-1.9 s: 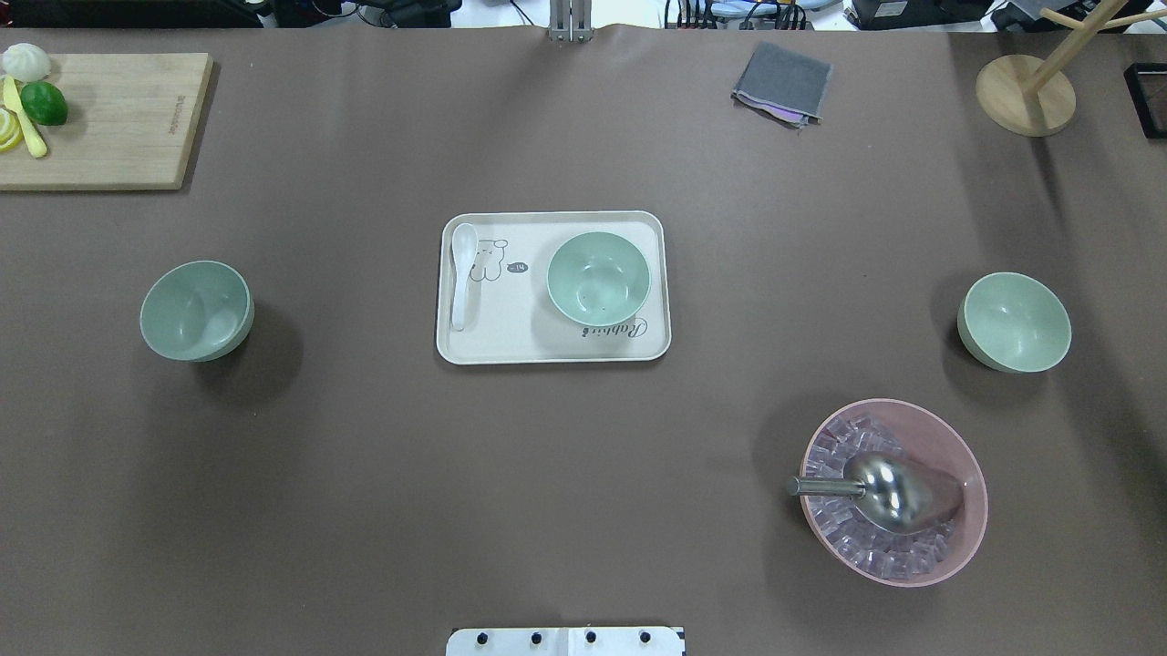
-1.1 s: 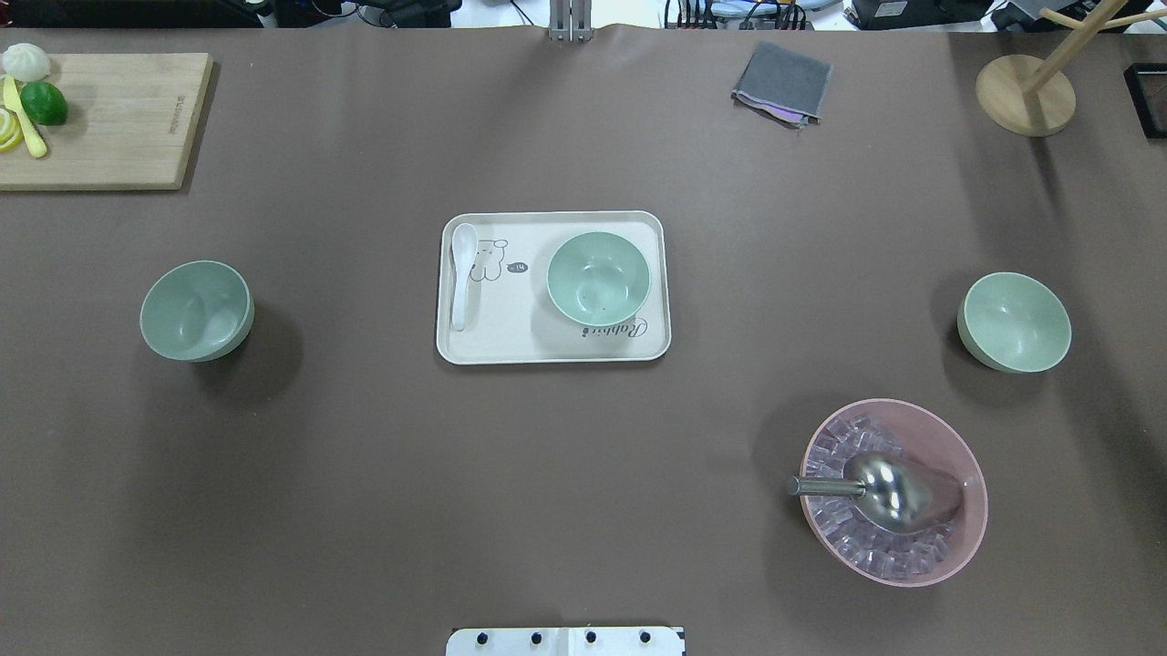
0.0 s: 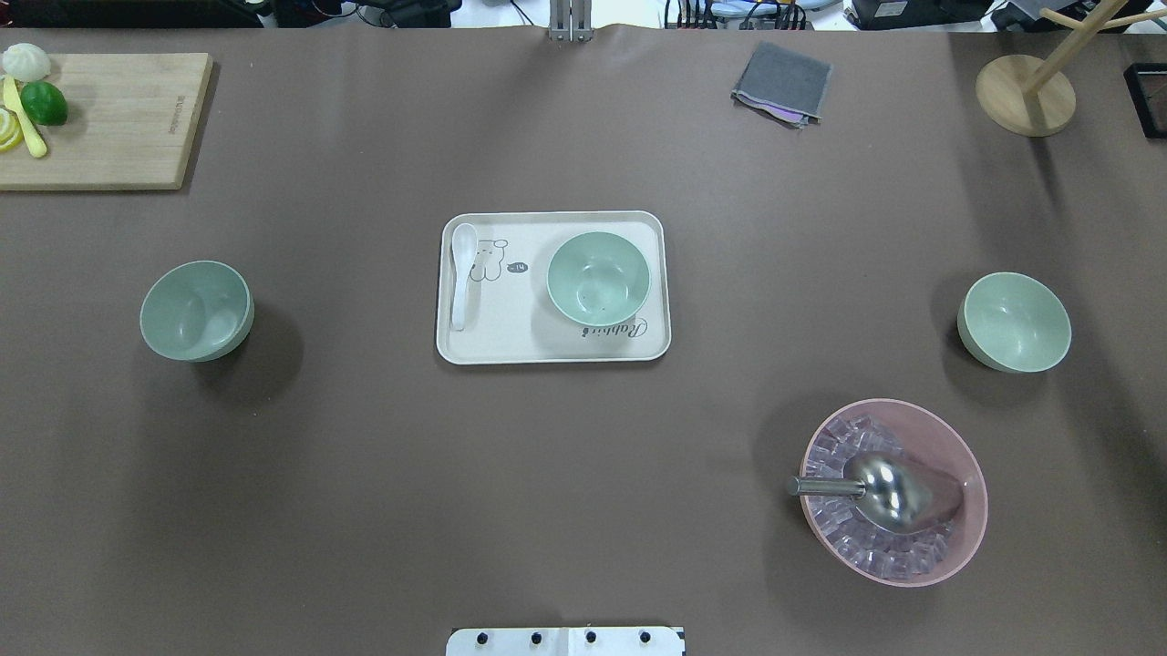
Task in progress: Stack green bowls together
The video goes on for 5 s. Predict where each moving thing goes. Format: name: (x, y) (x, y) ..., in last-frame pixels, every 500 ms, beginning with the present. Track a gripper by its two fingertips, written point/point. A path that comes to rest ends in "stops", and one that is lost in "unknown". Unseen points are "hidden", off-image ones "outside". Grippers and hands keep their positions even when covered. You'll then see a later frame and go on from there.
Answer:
robot's left gripper: outside outside outside outside outside outside outside outside/(3, 181) (45, 218)/(112, 222) (101, 268)/(161, 272) (145, 294)/(181, 298)

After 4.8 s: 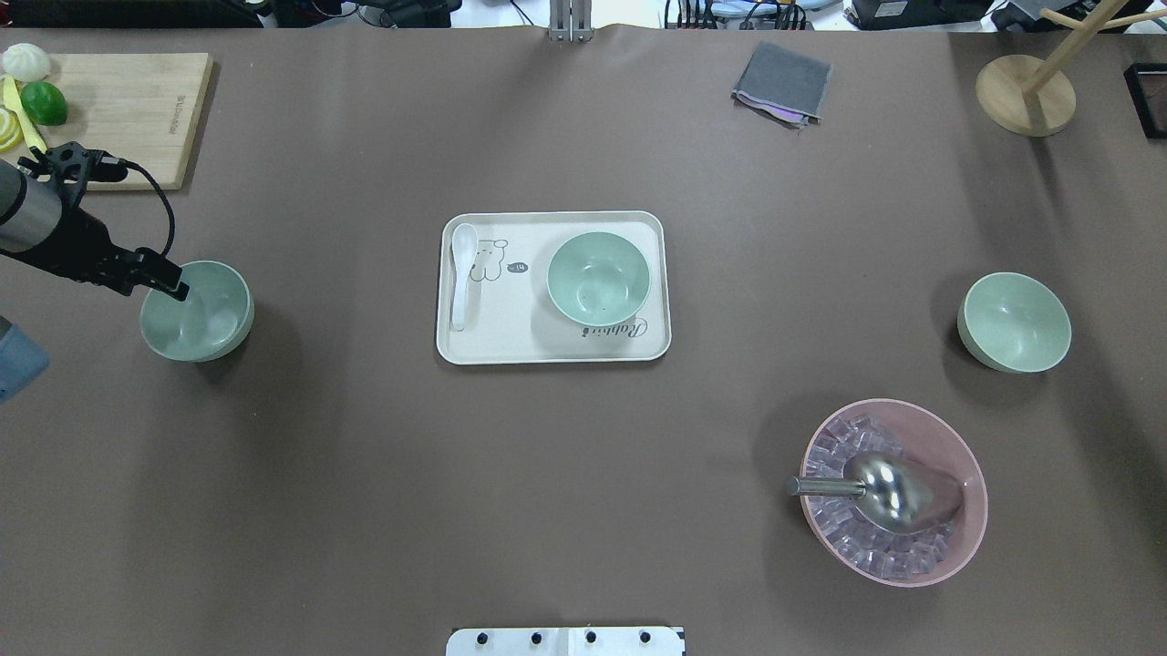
green bowl: (197, 312) (204, 310) (239, 251) (279, 185) (315, 147) (329, 145) (330, 144) (367, 160) (450, 193) (511, 217) (573, 241)
green bowl: (1014, 323) (1014, 323) (1014, 323) (1014, 323) (1014, 323) (1015, 323) (1013, 322) (1007, 304) (1001, 271) (994, 251) (988, 231)
robot's left gripper: (127, 287)/(183, 292) (164, 305)/(168, 306) (141, 264)/(143, 264) (202, 184)/(205, 183) (273, 167)/(276, 166) (281, 165)/(284, 164) (281, 165)/(283, 164) (301, 172)/(304, 171) (411, 213)/(413, 212) (517, 231)/(520, 230) (542, 259)/(545, 258)
robot's right gripper: outside outside outside (1120, 255)/outside (1076, 305)/(1139, 291) (1052, 327)/(1105, 314) (1054, 321)/(1063, 319) (1045, 308)/(1048, 307) (1040, 268)/(1043, 267) (1030, 242)/(1033, 243) (1025, 236)/(1028, 237)

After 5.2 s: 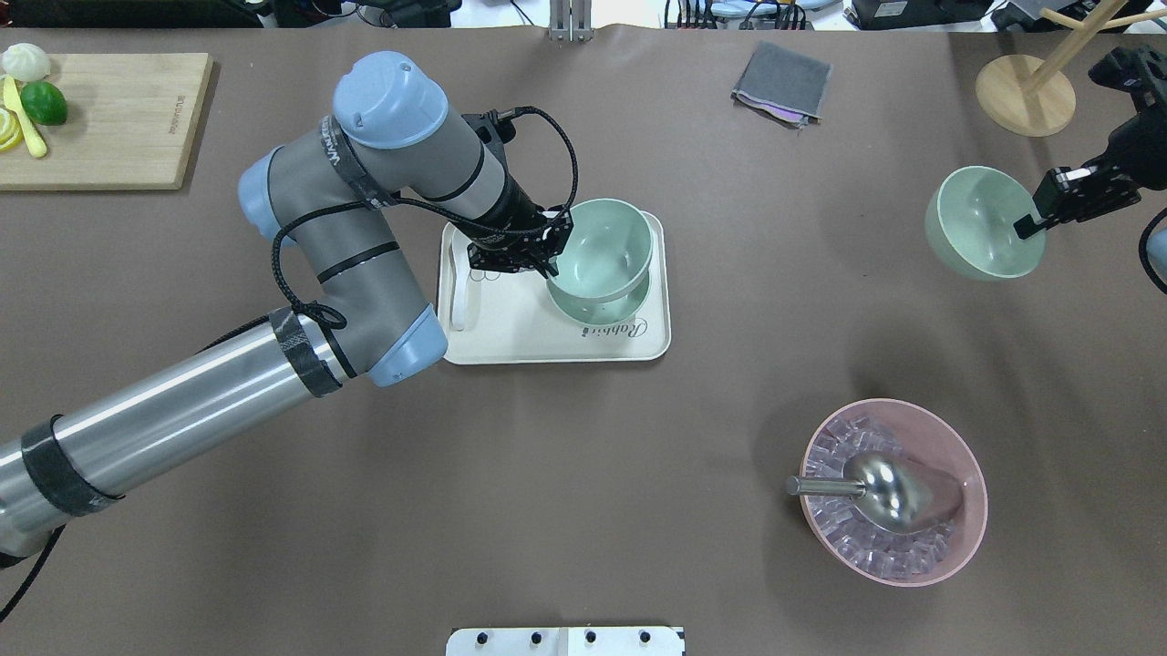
green bowl: (985, 222) (977, 222) (970, 222) (905, 222) (789, 222) (710, 231) (655, 245) (607, 257) stops
robot's left gripper: (548, 268)/(550, 267) (555, 273)/(558, 273) (551, 269)/(555, 268) (510, 250)/(564, 228) (391, 186)/(450, 156) (292, 171)/(350, 144) (286, 172)/(344, 145) stops
robot's right gripper: (1024, 234)/(1026, 234) (1020, 233)/(1023, 234) (1012, 233)/(1015, 233) (987, 224)/(990, 224) (846, 222)/(849, 223) (735, 250)/(739, 251) (673, 253)/(676, 254) (651, 272)/(655, 273) (649, 273)/(652, 274) (654, 263)/(657, 263) (645, 256)/(661, 260)

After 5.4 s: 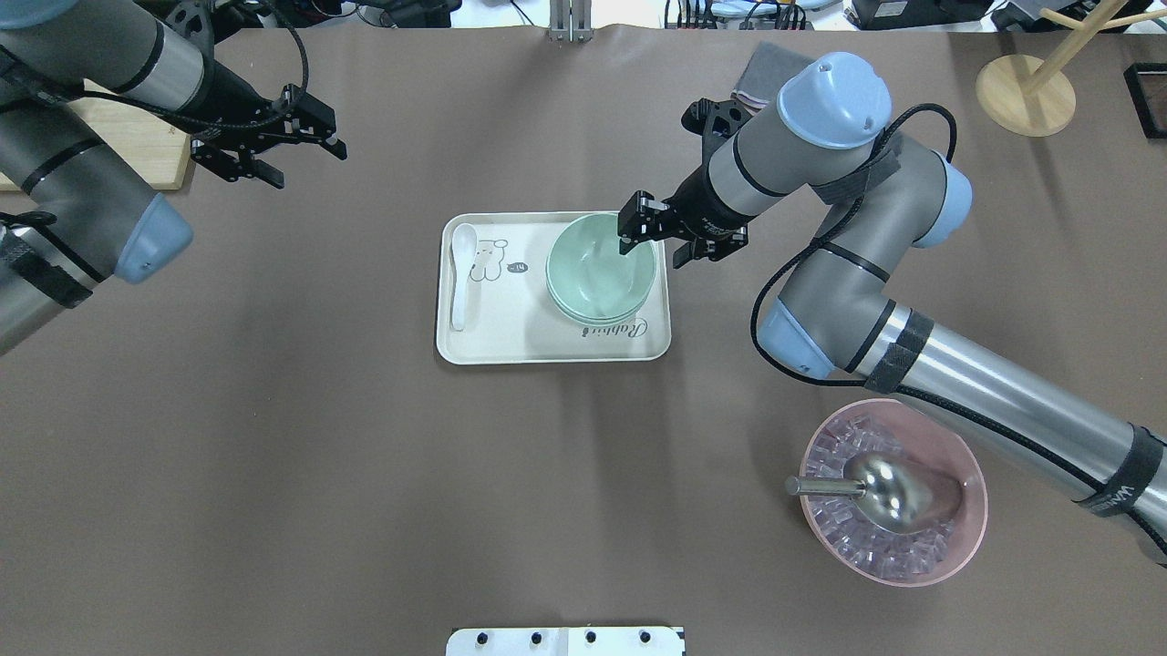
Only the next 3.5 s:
robot's left gripper: (284, 180)/(342, 154) (282, 179)/(340, 153) (176, 121)/(235, 102) outside/(7, 83) outside outside outside outside
robot's right gripper: (630, 247)/(676, 258) (661, 209)/(721, 230) (810, 153)/(871, 169) (1027, 143)/(1099, 132) outside outside outside outside

